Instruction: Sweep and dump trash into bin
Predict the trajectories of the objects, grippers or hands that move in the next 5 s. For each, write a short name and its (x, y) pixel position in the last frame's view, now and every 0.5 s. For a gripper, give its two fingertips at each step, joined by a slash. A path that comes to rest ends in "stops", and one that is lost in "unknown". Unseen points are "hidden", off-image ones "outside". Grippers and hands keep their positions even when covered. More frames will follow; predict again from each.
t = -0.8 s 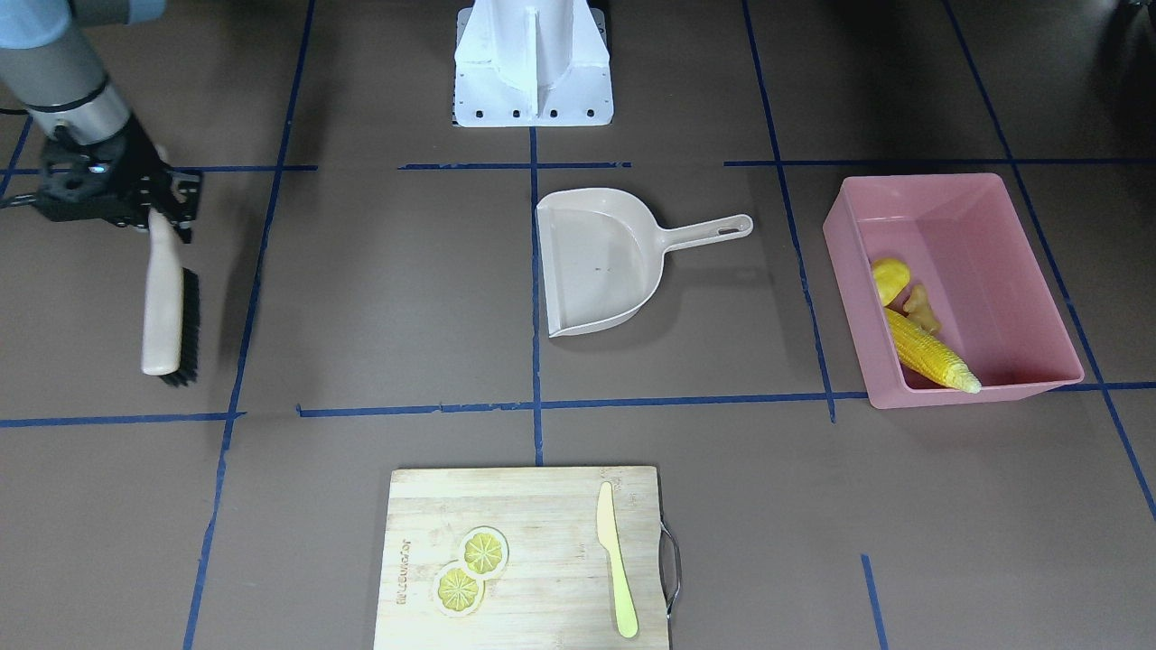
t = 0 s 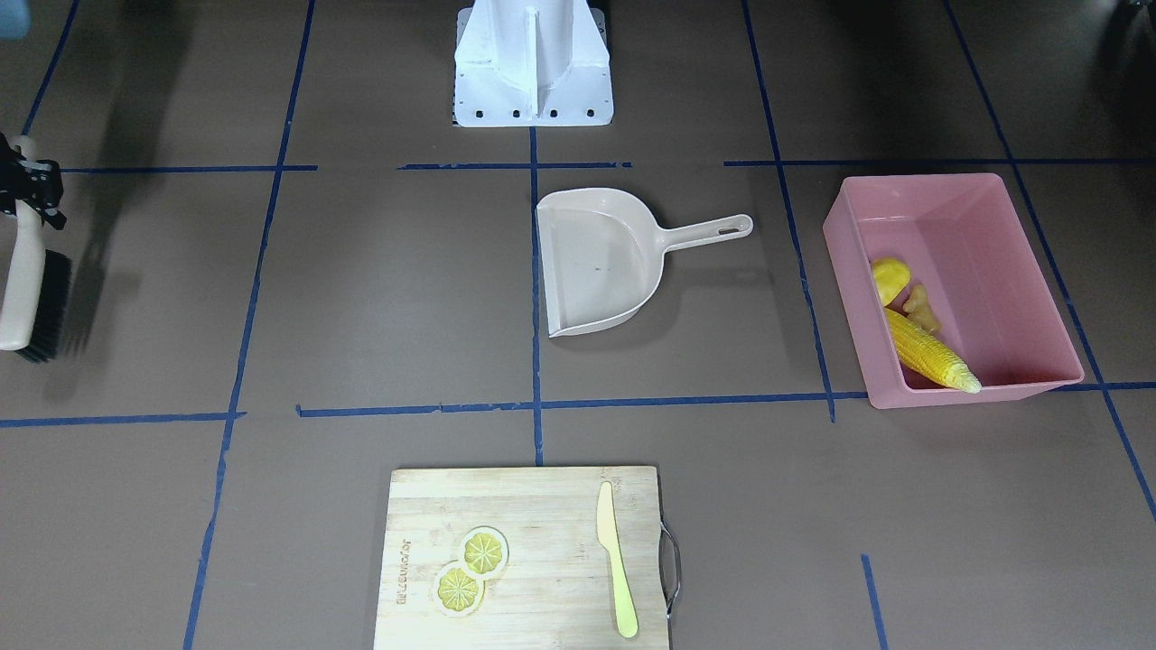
white brush with black bristles: (32, 274) (19, 290) (14, 299) (22, 296) stops
robot's right gripper: (45, 230)/(26, 231) (27, 240)/(8, 240) (28, 254)/(9, 253) (46, 253)/outside (47, 224)/outside outside outside outside outside outside outside

